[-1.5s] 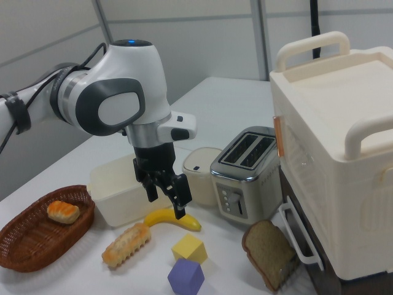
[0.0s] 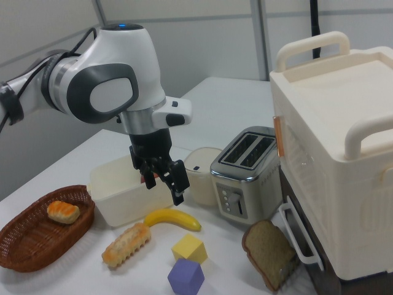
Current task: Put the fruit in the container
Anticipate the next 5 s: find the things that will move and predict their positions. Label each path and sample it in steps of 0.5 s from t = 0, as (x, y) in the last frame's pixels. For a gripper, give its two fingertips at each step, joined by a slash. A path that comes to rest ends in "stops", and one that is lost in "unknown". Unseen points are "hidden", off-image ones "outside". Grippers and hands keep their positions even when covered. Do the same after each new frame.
gripper: (179, 203)/(154, 188) (179, 203)/(154, 188) (179, 203)/(154, 189) (177, 204)/(151, 190) (172, 208)/(147, 195) (172, 208)/(147, 195) (173, 203)/(156, 186) (165, 199)/(165, 175) (158, 205)/(160, 182) (164, 209)/(167, 187) (167, 214)/(171, 193)

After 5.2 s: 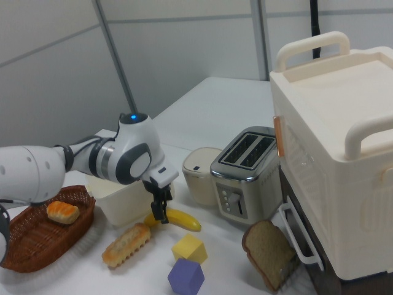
yellow banana: (173, 218) (176, 215) (180, 212) (172, 203) (157, 189) (141, 175) hidden hidden hidden hidden hidden
long ridged pastry: (127, 245) (129, 248) (132, 252) stops
gripper: (166, 222)/(169, 201) (168, 225)/(172, 204) (173, 222)/(174, 212) (180, 199)/(181, 190) (150, 168)/(150, 160) (122, 167)/(123, 151) (131, 175)/(132, 154) (138, 174)/(137, 154) (147, 179)/(146, 159) (161, 179)/(158, 159) (164, 185)/(156, 168)

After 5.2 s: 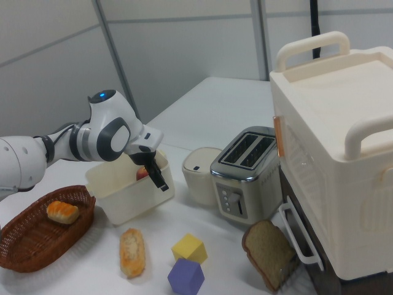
yellow banana: hidden hidden hidden (143, 188) (138, 192) (134, 195) hidden hidden hidden hidden hidden
cream plastic container: (130, 184) (134, 182) (139, 180) (141, 180) (137, 183) (133, 187) stops
red apple: (147, 176) (154, 173) (161, 171) (163, 171) (157, 174) (150, 177) (140, 182) (135, 186) stops
gripper: (166, 189)/(159, 173) (171, 186)/(168, 178) (171, 188)/(171, 187) (168, 192)/(168, 189) (165, 198)/(163, 179) (165, 192)/(163, 188) (163, 191)/(163, 190) (162, 191)/(162, 190) (162, 191)/(161, 189) (163, 196)/(158, 178) (155, 185)/(149, 166)

